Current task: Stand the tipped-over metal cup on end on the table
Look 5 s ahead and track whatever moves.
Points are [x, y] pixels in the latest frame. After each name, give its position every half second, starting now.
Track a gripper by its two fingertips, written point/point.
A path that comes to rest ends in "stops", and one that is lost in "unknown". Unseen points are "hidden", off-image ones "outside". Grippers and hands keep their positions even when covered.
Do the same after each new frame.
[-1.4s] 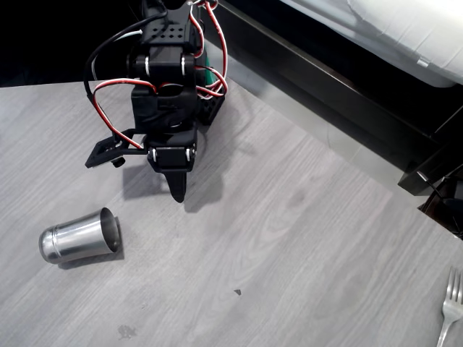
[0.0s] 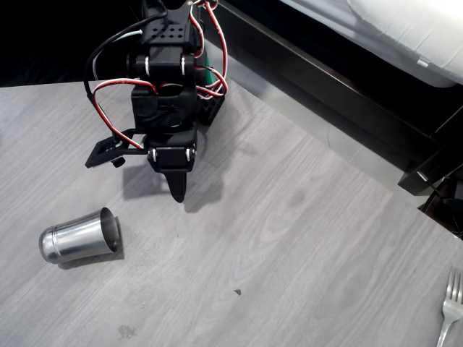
metal cup: [80, 236] [80, 236] [80, 236] [80, 236] [80, 237] [81, 238] [81, 237] [69, 241] [82, 249] [115, 257] [122, 282]
gripper: [180, 202]/[180, 202] [164, 204]/[164, 204] [37, 243]/[36, 244] [33, 212]/[24, 243] [57, 227]/[53, 261] [62, 235]/[59, 267] [65, 235]/[62, 264] [66, 236]/[64, 261] [40, 263]/[49, 285] [80, 270]/[106, 280] [88, 305]/[119, 312]

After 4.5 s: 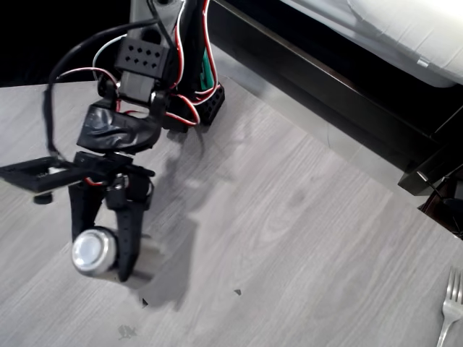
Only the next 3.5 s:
metal cup: [115, 257] [122, 282] [127, 295] [132, 299] [136, 301] stops
gripper: [80, 270]/[106, 280] [88, 305]/[119, 312] [104, 315]/[133, 321] [105, 321]/[136, 328] [94, 320]/[137, 329] [82, 257]/[82, 260] [175, 227]/[174, 228] [176, 203]/[176, 203]

